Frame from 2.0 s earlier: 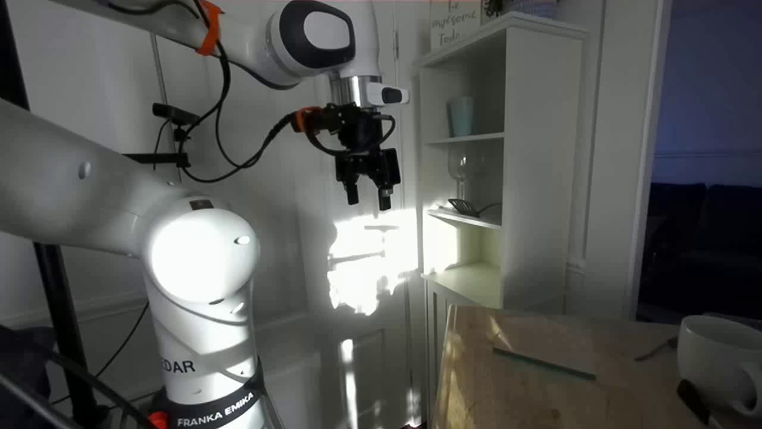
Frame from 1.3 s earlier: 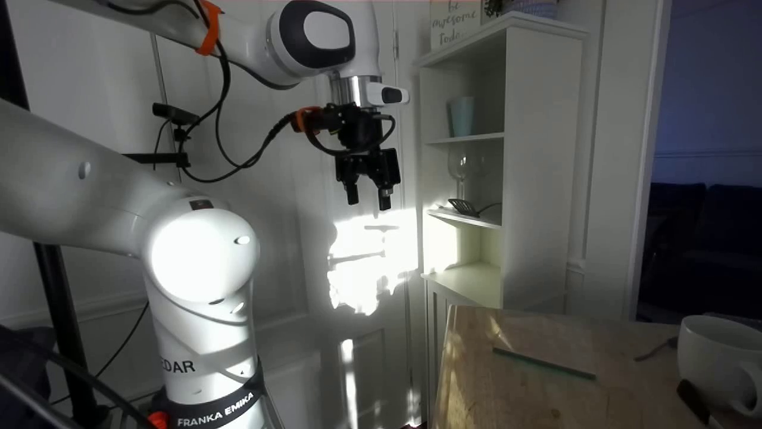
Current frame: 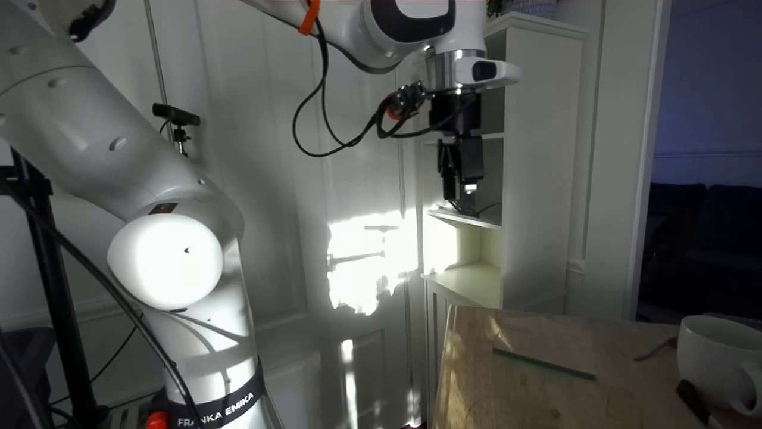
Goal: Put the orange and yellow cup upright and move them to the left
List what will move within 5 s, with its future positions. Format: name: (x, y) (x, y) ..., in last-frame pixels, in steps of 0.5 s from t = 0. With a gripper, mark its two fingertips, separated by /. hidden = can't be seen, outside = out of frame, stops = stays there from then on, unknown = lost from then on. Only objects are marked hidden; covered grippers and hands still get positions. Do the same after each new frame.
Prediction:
gripper: (467, 208)/(451, 200) (563, 239)/(552, 223) (656, 290)/(656, 272) (701, 330)/(715, 315) (675, 324)/(695, 313) (650, 307)/(687, 312) (707, 362)/(760, 383) (740, 404)/outside (745, 422)/outside (713, 423)/outside outside

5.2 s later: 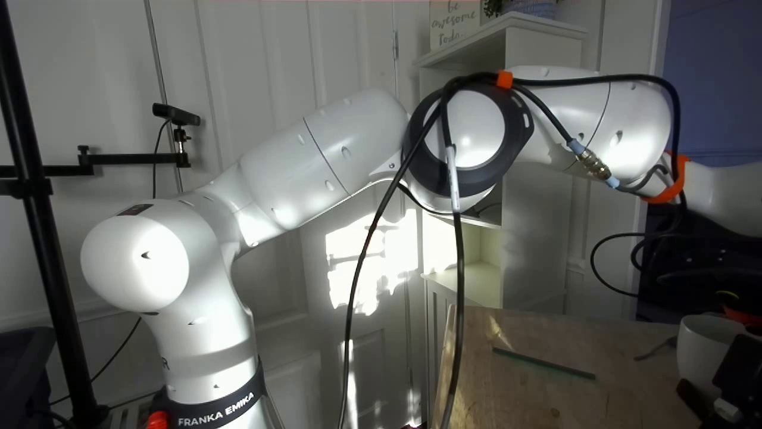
orange cup: hidden hidden hidden (742, 397) (744, 364) (714, 345) (709, 341) (652, 324) (598, 310) (589, 307) (605, 319)
yellow cup: hidden hidden (726, 415) (747, 376) (744, 338) (715, 324) (709, 324) (652, 309) (599, 296) (591, 293) (606, 304)
gripper: outside outside outside outside outside (731, 306)/(727, 306) (741, 313)/(736, 312) (671, 302)/(667, 301) (610, 297)/(607, 295) (602, 297)/(600, 295) (623, 306)/(621, 304)

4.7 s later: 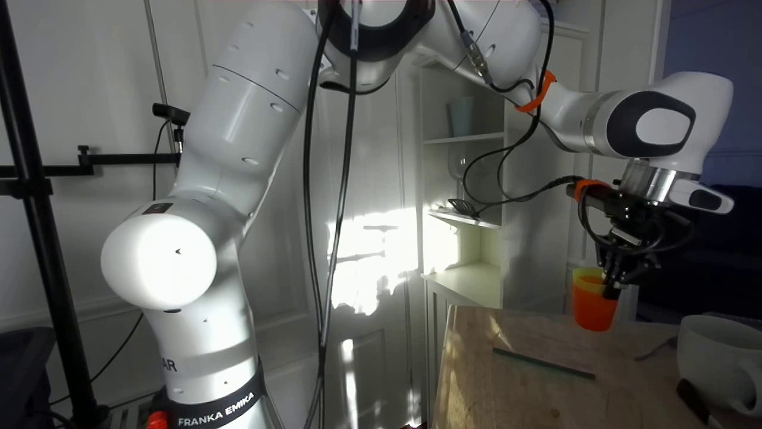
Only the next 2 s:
orange cup: (594, 307) (610, 324) (620, 331) (626, 332) (626, 332)
yellow cup: (595, 293) (611, 309) (621, 316) (627, 318) (627, 318)
gripper: (609, 299)/(607, 297) (625, 313)/(622, 311) (634, 322)/(630, 318) (651, 303)/(622, 290) (662, 248)/(601, 242)

